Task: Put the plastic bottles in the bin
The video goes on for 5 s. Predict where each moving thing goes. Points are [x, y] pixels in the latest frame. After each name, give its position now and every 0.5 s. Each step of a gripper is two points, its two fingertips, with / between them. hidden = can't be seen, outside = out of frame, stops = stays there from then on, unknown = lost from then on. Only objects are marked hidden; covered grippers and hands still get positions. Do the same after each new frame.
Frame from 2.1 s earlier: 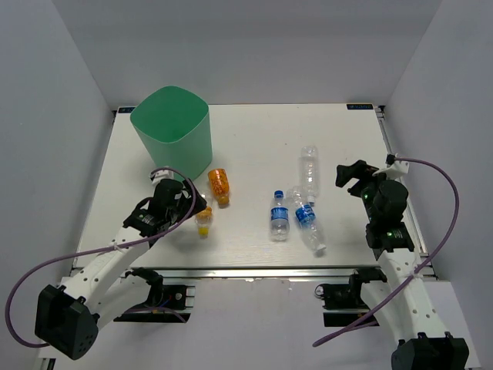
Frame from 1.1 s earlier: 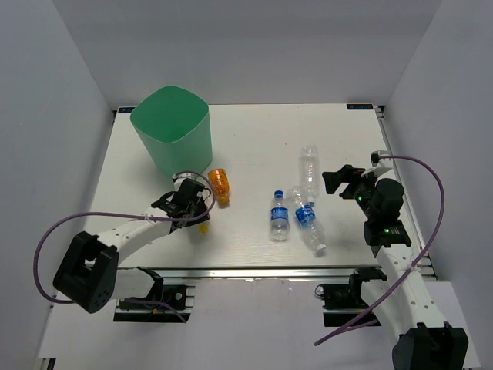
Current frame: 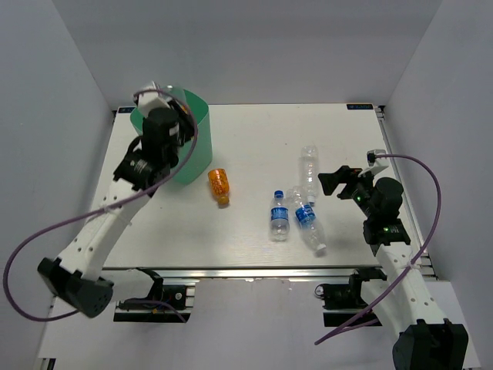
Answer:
clear bottle with yellow cap: [180, 108] [169, 118] hidden hidden hidden hidden hidden hidden hidden hidden hidden
orange bottle: [220, 186] [220, 186] [220, 186] [221, 185] [226, 171] [191, 118] hidden hidden [181, 133] [178, 134] [172, 138]
small blue-capped bottle: [280, 216] [280, 216] [280, 216] [280, 216] [280, 216] [280, 216] [280, 216] [278, 215] [275, 215] [268, 211] [256, 207]
robot's left gripper: [177, 123]/[189, 117] [157, 115]/[182, 102] [200, 167]/[224, 160] [210, 187]/[233, 183] [219, 180]/[236, 177] [197, 107]/[217, 100] [165, 111]/[191, 100] [217, 154]/[241, 151] [218, 192]/[240, 188] [225, 194]/[245, 190] [244, 201]/[259, 197]
robot's right gripper: [320, 174]/[340, 173] [320, 173]/[341, 173] [321, 173]/[341, 172] [320, 173]/[341, 173] [322, 171]/[343, 170] [317, 175]/[337, 172] [292, 185]/[311, 176] [266, 211]/[288, 202] [272, 229]/[293, 224] [266, 220]/[283, 216] [248, 220]/[263, 212]

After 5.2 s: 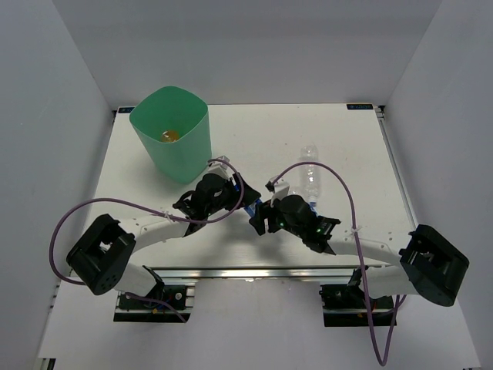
orange bottle: [170, 139] [173, 136] [173, 137] [171, 137] [167, 135] [166, 135] [166, 135] [167, 136] [167, 136] [177, 133] [180, 132]
small blue-capped bottle: [251, 205] [226, 179] [181, 140] hidden hidden hidden hidden hidden hidden hidden hidden
blue-label bottle with white cap: [308, 218] [308, 218] [309, 218] [299, 215] [281, 209] [271, 193] [260, 167] [197, 87] [153, 110] [164, 129] [166, 133]
clear unlabelled bottle: [310, 174] [310, 174] [310, 174] [310, 174] [310, 174] [310, 174] [310, 174] [310, 174] [310, 174] [300, 169] [287, 168]
robot's left gripper: [248, 198]/[260, 195] [235, 136]/[253, 132] [139, 95]/[156, 83] [142, 91]/[168, 77] [216, 138]/[239, 135] [250, 169]/[271, 168] [249, 160]/[267, 158] [165, 72]/[186, 61] [116, 95]/[140, 78] [115, 89]/[140, 72] [209, 107]/[233, 103]
robot's right gripper: [249, 220]/[264, 212] [266, 206]/[288, 198] [302, 213]/[326, 213] [295, 224]/[313, 221] [277, 219]/[288, 214] [263, 195]/[272, 191] [261, 190]/[273, 182] [296, 176]/[318, 177] [305, 186]/[327, 187] [298, 188]/[312, 188] [282, 183]/[292, 178]

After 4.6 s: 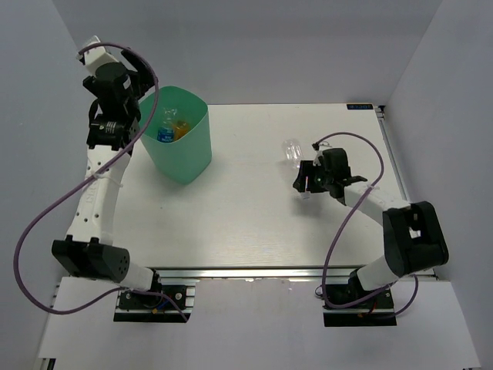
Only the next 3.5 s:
clear unlabelled bottle: [297, 167] [284, 168] [272, 168] [266, 162] [230, 125] [152, 89] [167, 104] [182, 118]
robot's left gripper: [120, 85]/[144, 68] [225, 123]/[248, 121] [251, 140]/[274, 140] [256, 140]/[273, 139] [205, 91]/[227, 84] [107, 81]/[126, 60] [124, 93]/[148, 77] [122, 178]/[137, 156]
robot's right gripper: [294, 185]/[308, 184] [280, 185]/[290, 179] [273, 188]/[280, 183] [270, 189]/[280, 180] [276, 190]/[290, 182] [279, 190]/[296, 184] [283, 189]/[301, 183] [289, 183]/[310, 179]

